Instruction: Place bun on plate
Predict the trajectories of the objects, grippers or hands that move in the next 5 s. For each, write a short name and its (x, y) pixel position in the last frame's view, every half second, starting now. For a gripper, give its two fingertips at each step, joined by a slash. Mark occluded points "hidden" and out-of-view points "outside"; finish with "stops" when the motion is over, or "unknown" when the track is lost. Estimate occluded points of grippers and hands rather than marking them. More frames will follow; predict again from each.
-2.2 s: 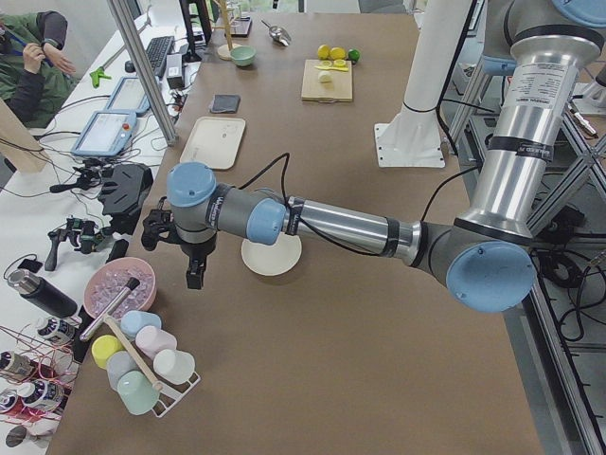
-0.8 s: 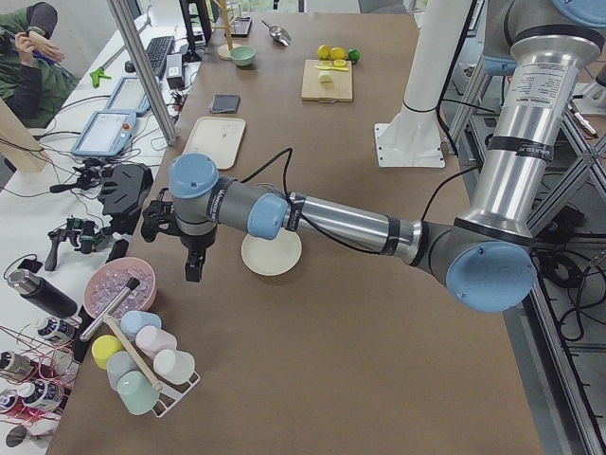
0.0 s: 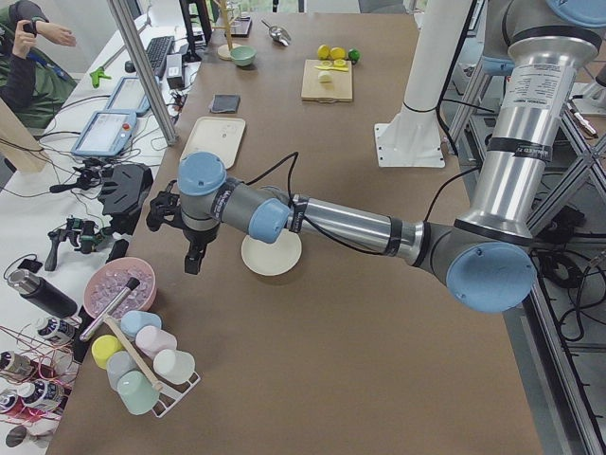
robot's left gripper: (196, 270)/(207, 239) (200, 264)/(212, 235) (201, 261)/(213, 232) (198, 254)/(211, 225) (194, 244)/(208, 217) (197, 240)/(211, 213) (203, 262)/(215, 235) (219, 276)/(231, 249) (237, 277)/(250, 254) (244, 272)/(257, 252) (249, 269)/(256, 258)
robot's right gripper: (274, 10)/(275, 2) (275, 13)/(275, 5) (276, 15)/(275, 7) (276, 15)/(275, 8) (276, 16)/(276, 9) (274, 16)/(273, 9) (271, 22)/(268, 14) (270, 28)/(267, 20) stops

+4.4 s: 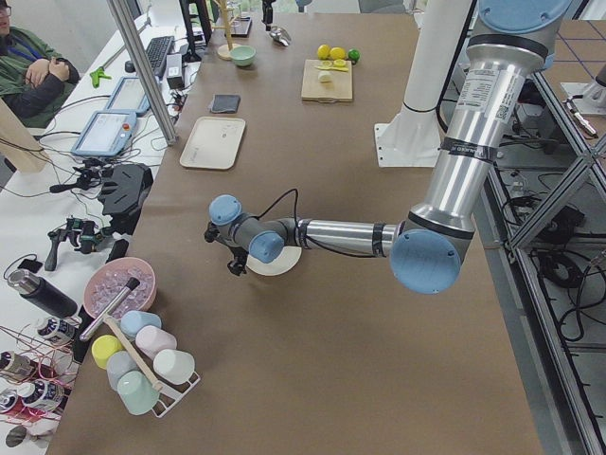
round cream plate: (271, 249) (266, 243) (261, 236) (247, 201) (255, 175) (274, 158) (293, 140) stops
robot's left gripper: (244, 273)/(257, 252) (248, 270)/(257, 256) (246, 260)/(247, 259) (226, 221)/(226, 220) (237, 180)/(237, 178) (264, 156)/(265, 155) (284, 148)/(285, 147) (275, 147)/(282, 133) (242, 159)/(254, 140) (211, 194)/(225, 172) (199, 209)/(215, 188)
robot's right gripper: (267, 29)/(265, 20) (266, 29)/(264, 20) (265, 29)/(263, 20) (264, 29)/(262, 20) (264, 30)/(262, 22) (264, 33)/(262, 24) (265, 35)/(263, 27) (266, 36)/(263, 28) (268, 40)/(265, 31) (275, 50)/(272, 41) (286, 59)/(284, 50)

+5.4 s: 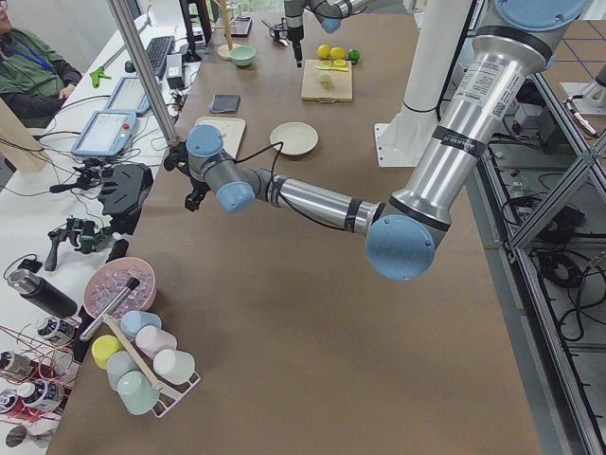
pale yellow bun: (325, 77) (325, 77) (325, 77) (325, 77) (319, 76) (313, 75) (306, 74) (288, 73) (280, 80) (280, 96) (281, 112)
robot's left gripper: (195, 208)/(212, 187) (188, 207)/(205, 186) (186, 206)/(203, 186) (183, 206)/(201, 187) (183, 205)/(201, 186) (183, 204)/(201, 184) (186, 201)/(203, 182) (185, 196)/(203, 178) (181, 190)/(199, 171) stops
robot's right gripper: (299, 66)/(297, 57) (312, 72)/(309, 62) (319, 77)/(316, 66) (323, 79)/(320, 69) (323, 77)/(321, 73) (319, 74)/(319, 73) (304, 73)/(304, 72) (284, 71)/(284, 70) (272, 73)/(272, 72) (264, 92)/(264, 91) (278, 111)/(278, 111)

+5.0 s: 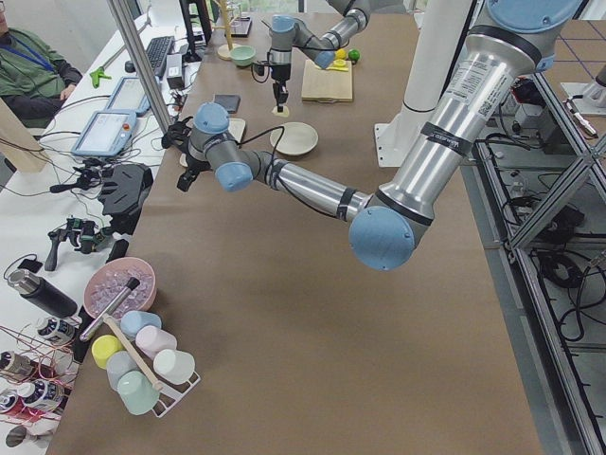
pale yellow bun: (281, 112) (289, 121) (293, 128) (291, 132) stops
robot's left gripper: (184, 190)/(201, 170) (186, 194)/(201, 174) (186, 197)/(201, 177) (186, 199)/(201, 178) (187, 201)/(202, 180) (187, 200)/(201, 179) (178, 213)/(191, 189) (164, 238)/(175, 210) (159, 251)/(167, 221) (159, 265)/(163, 233) (159, 276)/(162, 243)
robot's right gripper: (278, 111)/(277, 110) (290, 125)/(289, 124) (292, 127)/(290, 125) (295, 128)/(288, 121) (295, 127)/(287, 119) (285, 112)/(278, 105) (272, 87)/(266, 80) (259, 60)/(253, 52) (257, 43)/(250, 33) (262, 28)/(254, 17) (267, 19)/(259, 9)

